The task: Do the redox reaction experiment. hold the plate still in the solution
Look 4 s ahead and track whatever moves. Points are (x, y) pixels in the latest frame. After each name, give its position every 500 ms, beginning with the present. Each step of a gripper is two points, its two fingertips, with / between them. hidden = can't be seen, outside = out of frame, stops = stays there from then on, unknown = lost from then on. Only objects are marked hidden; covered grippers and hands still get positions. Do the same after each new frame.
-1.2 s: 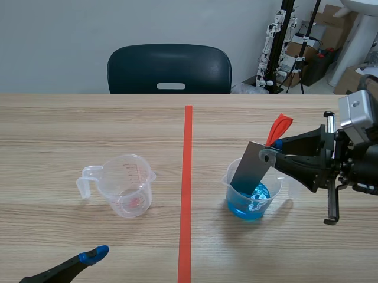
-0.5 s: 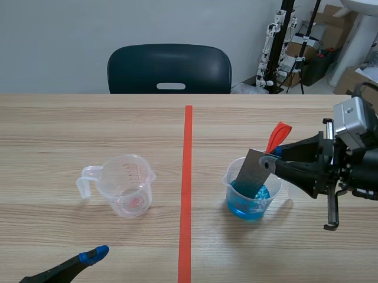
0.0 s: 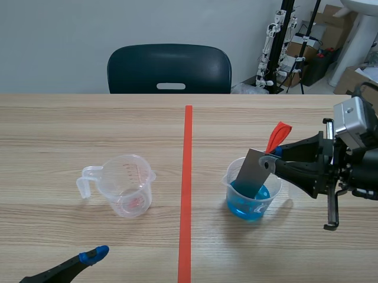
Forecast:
metal plate with red loop: (252, 173) (252, 174) (253, 175) (256, 178) (258, 176) (260, 174) stops
robot's right gripper: (267, 155)/(267, 155) (267, 156)/(267, 155) (267, 156)/(267, 156) (268, 160)/(269, 160) (274, 156)/(274, 156) stops

